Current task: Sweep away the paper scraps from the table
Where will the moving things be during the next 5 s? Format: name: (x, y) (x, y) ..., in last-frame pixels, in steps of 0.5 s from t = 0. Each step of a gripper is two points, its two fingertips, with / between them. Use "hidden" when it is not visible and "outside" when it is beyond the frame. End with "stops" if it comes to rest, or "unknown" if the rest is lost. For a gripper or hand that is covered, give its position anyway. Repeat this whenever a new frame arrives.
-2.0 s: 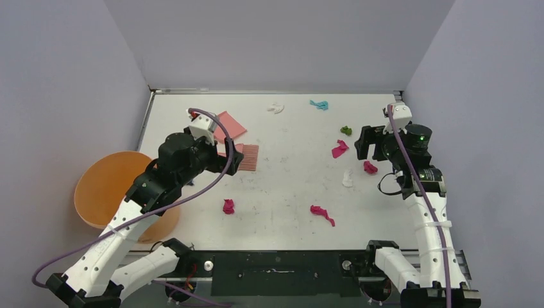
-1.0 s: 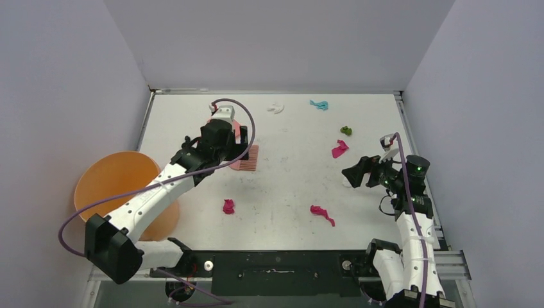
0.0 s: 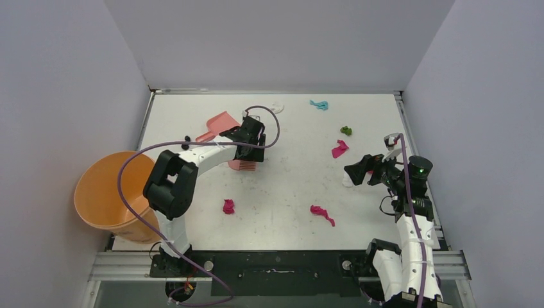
pink hand brush: (238, 157) (238, 157) (257, 163) (279, 180) (281, 181) (282, 182) (283, 183) (283, 183) (283, 183) (292, 190) (292, 191)
robot's left gripper: (241, 157)/(258, 159) (238, 160)/(256, 161) (262, 170)/(278, 172) (277, 166)/(296, 170) (251, 163)/(271, 170) (258, 177)/(275, 186) (268, 188)/(284, 197) (270, 181)/(290, 189) (252, 180)/(273, 186) (279, 203)/(297, 210) (282, 202)/(302, 207)

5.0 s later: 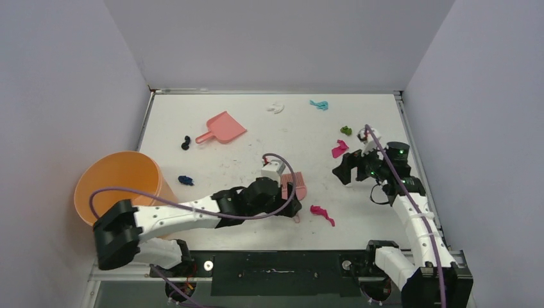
pink hand brush: (292, 191) (290, 192) (288, 192) (284, 189) stops
robot's left gripper: (280, 201)/(300, 205) (238, 194)/(258, 192) (236, 196)/(257, 194) (238, 199)/(258, 197) (239, 201)/(259, 199) (240, 201)/(260, 199) (241, 202)/(260, 200) (241, 203)/(261, 201) (243, 204)/(263, 202) stops
robot's right gripper: (333, 170)/(352, 160) (306, 190)/(316, 178) (304, 194)/(310, 187) (304, 185)/(306, 182) (294, 171)/(303, 161) (297, 183)/(303, 177) (298, 184)/(302, 181) (296, 185)/(302, 179) (298, 186)/(301, 182) (297, 173)/(300, 169) (304, 193)/(314, 176)

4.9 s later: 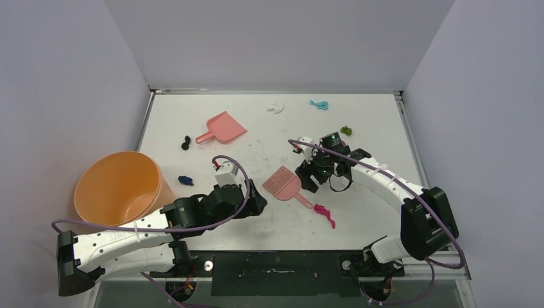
pink hand brush: (286, 186) (286, 186) (285, 186) (282, 183) (284, 180) (278, 194) (275, 198) (276, 205) (278, 213) (284, 217) (292, 220)
robot's left gripper: (246, 203)/(266, 201) (248, 204)/(267, 203) (248, 204)/(268, 203) (243, 202)/(263, 204) (257, 204)/(273, 222) (268, 195)/(275, 216) (273, 197)/(276, 211) (274, 210)/(274, 213) (276, 215)/(277, 218) (286, 227)/(287, 230) (297, 221)/(298, 224)
robot's right gripper: (303, 187)/(313, 171) (305, 207)/(310, 194) (304, 206)/(307, 198) (305, 201)/(306, 198) (304, 192)/(306, 188) (302, 205)/(303, 203) (301, 209)/(302, 206) (300, 207)/(301, 204) (311, 186)/(310, 170) (321, 202)/(313, 176) (318, 210)/(312, 195)

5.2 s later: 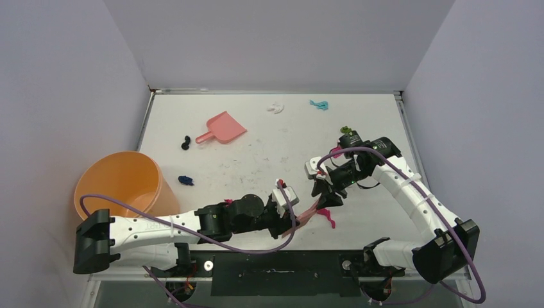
pink hand brush: (296, 221) (297, 220) (299, 218) (300, 216) (303, 209) (310, 193) (314, 186) stops
pink dustpan: (223, 128) (223, 128) (223, 128) (223, 128) (223, 128) (223, 128) (223, 128) (223, 128) (223, 128) (224, 129) (238, 134)
robot's left gripper: (298, 220)/(300, 222) (295, 219)/(297, 221) (293, 218)/(294, 220) (294, 218)/(295, 221) (282, 203)/(293, 215) (233, 147)/(257, 150) (220, 132)/(242, 131) (206, 126)/(227, 125) (204, 123)/(223, 121) (208, 127)/(225, 125) (219, 140)/(235, 140)
robot's right gripper: (316, 207)/(312, 196) (315, 207)/(312, 196) (313, 206)/(310, 197) (311, 204)/(309, 197) (311, 200)/(310, 197) (316, 177)/(316, 174) (323, 174)/(324, 172) stops

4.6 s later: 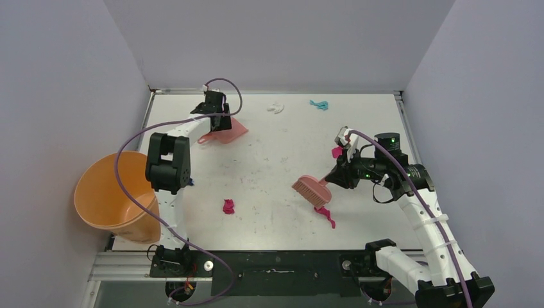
pink hand brush: (314, 188) (314, 188) (318, 187) (321, 185) (321, 184) (322, 182) (322, 162) (264, 162) (201, 175) (228, 169) (261, 161)
pink dustpan: (224, 129) (243, 136) (255, 144) (265, 151) (266, 151) (266, 151) (237, 118) (204, 118) (186, 116) stops
robot's left gripper: (209, 129)/(225, 127) (228, 141)/(244, 141) (250, 153)/(266, 157) (243, 156)/(259, 162) (247, 165)/(255, 169) (247, 165)/(253, 168) (230, 146)/(237, 147) (201, 150)/(210, 150) (185, 155)/(194, 154) stops
robot's right gripper: (326, 177)/(327, 175) (326, 177)/(327, 175) (328, 180)/(329, 178) (332, 174)/(334, 172) (333, 173)/(334, 170) (333, 172)/(335, 170) (332, 156)/(334, 153) (280, 145)/(281, 144) (217, 158)/(219, 158) (210, 156)/(211, 157) (264, 145)/(267, 146)

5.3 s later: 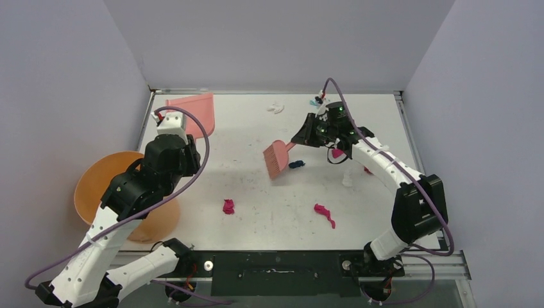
pink hand brush: (279, 157) (229, 139) (195, 147) hidden (266, 154) (263, 180) (250, 197) (243, 206) (282, 177) (325, 149) (324, 146)
pink dustpan: (190, 119) (187, 117) (189, 124) (194, 132) (201, 147) (197, 156) (196, 161) (200, 168) (226, 181) (255, 192) (275, 199)
robot's left gripper: (190, 156)/(199, 155) (189, 156)/(198, 155) (190, 159)/(199, 158) (192, 167)/(200, 166) (193, 181)/(201, 181) (188, 190)/(196, 190) (182, 194)/(190, 194) (184, 200)/(193, 201) (200, 206)/(208, 207) (230, 210)/(237, 213) (255, 209)/(261, 213)
robot's right gripper: (292, 141)/(294, 141) (243, 122)/(245, 122) (202, 134)/(204, 134) (217, 135)/(219, 136) (287, 145)/(289, 146) (276, 158)/(277, 157) (253, 176)/(254, 174) (245, 187)/(246, 185) (287, 147)/(288, 146) (327, 131)/(329, 129) (317, 134)/(319, 132)

